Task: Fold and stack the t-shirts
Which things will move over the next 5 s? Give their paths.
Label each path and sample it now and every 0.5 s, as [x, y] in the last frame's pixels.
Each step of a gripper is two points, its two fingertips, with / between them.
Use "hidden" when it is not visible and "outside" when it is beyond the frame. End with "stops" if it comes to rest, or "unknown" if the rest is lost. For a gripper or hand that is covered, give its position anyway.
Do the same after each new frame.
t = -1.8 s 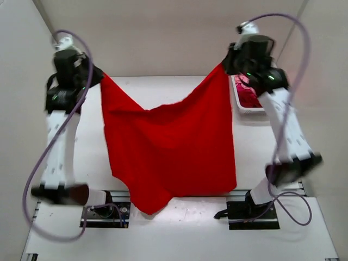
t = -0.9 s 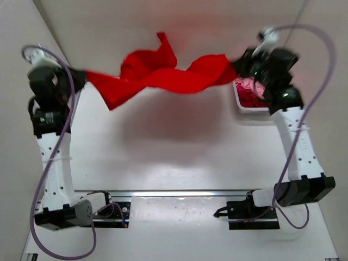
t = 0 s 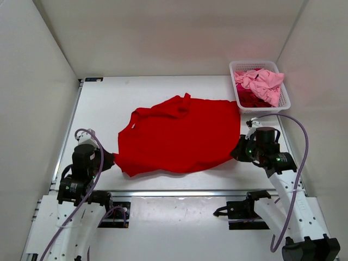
robot's left gripper: [114, 152]/[114, 152] [120, 142]/[120, 142] [124, 125]/[124, 125] [130, 118]/[130, 118] [119, 121]/[131, 117] [118, 157]/[127, 152] [123, 155]/[125, 154] [115, 159]/[116, 158] [122, 130]/[122, 130] [169, 110]/[176, 108] [163, 121]/[169, 116]
robot's right gripper: [231, 154]/[231, 154] [235, 154]/[235, 154] [238, 139]/[238, 139] [238, 138]/[238, 138] [239, 134]/[242, 135] [228, 148]/[229, 148] [232, 153]/[235, 155] [228, 156]/[231, 158] [222, 141]/[222, 141] [213, 131]/[213, 131] [215, 130]/[215, 130]

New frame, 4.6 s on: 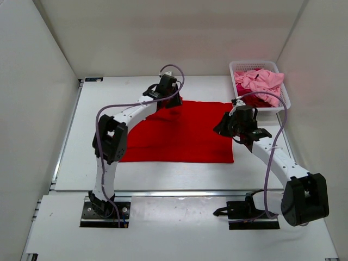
robot's left gripper: [174, 105]/[181, 103] [165, 120]/[170, 114] [170, 109]/[172, 103] [168, 116]/[169, 109] [168, 116]/[170, 110] [170, 112]/[170, 112] [162, 96]/[162, 96] [148, 88]/[148, 88] [146, 79]/[146, 79] [147, 76]/[147, 76] [147, 75]/[147, 75]
robot's right gripper: [214, 130]/[214, 130] [215, 129]/[215, 129] [216, 130]/[216, 130] [218, 131]/[218, 131] [217, 132]/[217, 132] [218, 131]/[218, 131] [228, 125]/[229, 126] [229, 128]/[232, 130] [224, 106]/[227, 107] [227, 99]/[229, 100] [228, 102]/[231, 103]

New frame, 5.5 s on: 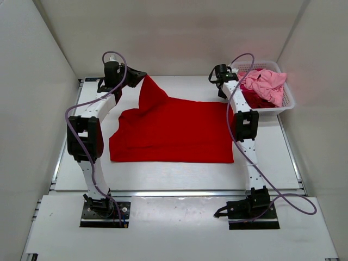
red t-shirt: [173, 130] [173, 130] [173, 130] [173, 130] [173, 130] [173, 130] [173, 130] [173, 130] [173, 129] [169, 123] [170, 131]
robot's left gripper: [146, 74]/[146, 74] [148, 74]/[148, 74] [148, 74]/[148, 74] [148, 74]/[148, 74] [148, 75]/[148, 75] [147, 75]/[147, 75] [147, 75]/[147, 75] [146, 74]/[146, 74] [143, 75]/[143, 75] [129, 65]/[129, 65] [130, 78]/[130, 78]
robot's right gripper: [227, 99]/[230, 100] [232, 94]/[235, 95] [230, 100]/[233, 101] [228, 105]/[231, 105] [229, 103]/[229, 103] [228, 103]/[231, 103] [229, 105]/[231, 105] [230, 104]/[230, 104] [229, 98]/[229, 98] [225, 92]/[225, 92] [230, 103]/[230, 103]

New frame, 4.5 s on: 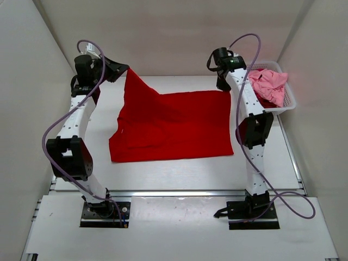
red t-shirt: [169, 123] [170, 131] [170, 132] [171, 136] [170, 137] stops
robot's left gripper: [129, 65]/[129, 65] [130, 78]/[130, 78] [124, 89]/[124, 89] [124, 114]/[124, 114] [127, 139]/[127, 139] [127, 151]/[127, 151] [124, 151]/[124, 151] [120, 144]/[125, 140] [126, 131]/[132, 127] [120, 131]/[123, 128] [124, 133]/[127, 131]
robot's right gripper: [225, 92]/[225, 92] [230, 103]/[230, 103] [227, 101]/[227, 101] [228, 117]/[228, 117] [227, 119]/[227, 119] [228, 126]/[228, 126] [229, 128]/[229, 128] [226, 124]/[226, 124] [225, 123]/[227, 123] [223, 123]/[225, 123] [222, 123]/[224, 123]

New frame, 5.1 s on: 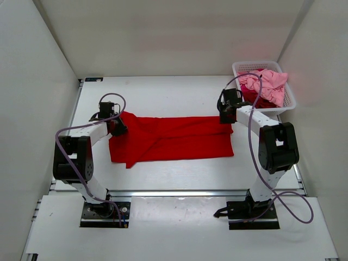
robot's left gripper: [124, 133]/[127, 130] [126, 132]/[126, 131] [126, 120]/[126, 120] [124, 123]/[124, 123] [122, 117]/[122, 117] [116, 120]/[122, 114] [122, 129]/[127, 126] [123, 142]/[131, 137] [126, 132]/[133, 129] [130, 132]/[136, 129] [135, 130]/[135, 130]
robot's right gripper: [222, 123]/[224, 123] [222, 123]/[225, 123] [226, 123]/[231, 123] [227, 126]/[227, 126] [228, 128]/[228, 128] [229, 139]/[232, 139] [221, 135]/[222, 135] [214, 136]/[216, 136] [210, 141]/[212, 141] [205, 148]/[207, 147] [204, 147]/[206, 147]

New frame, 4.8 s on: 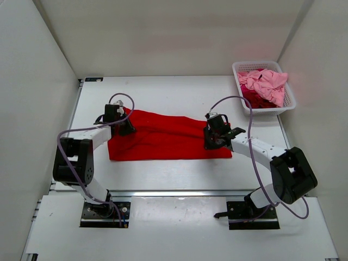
red t-shirt: [166, 137] [167, 137] [167, 137] [164, 138] [163, 139] [163, 139] [168, 129] [177, 114] stops
robot's left gripper: [135, 131]/[136, 130] [136, 136]/[139, 135] [129, 138]/[138, 134] [122, 147]/[128, 141] [120, 125]/[125, 121] [121, 120]/[126, 117] [127, 121]/[132, 117] [140, 130]/[146, 128] [167, 157]/[174, 155] [190, 161]/[197, 157] [206, 157]/[207, 156]
robot's right gripper: [205, 147]/[207, 147] [203, 145]/[205, 145] [202, 134]/[202, 134] [184, 118]/[184, 118] [147, 106]/[151, 103] [142, 118]/[149, 113] [142, 120]/[142, 120] [174, 84]/[177, 85] [186, 61]/[193, 60] [228, 74]/[239, 73] [227, 103]/[237, 102]

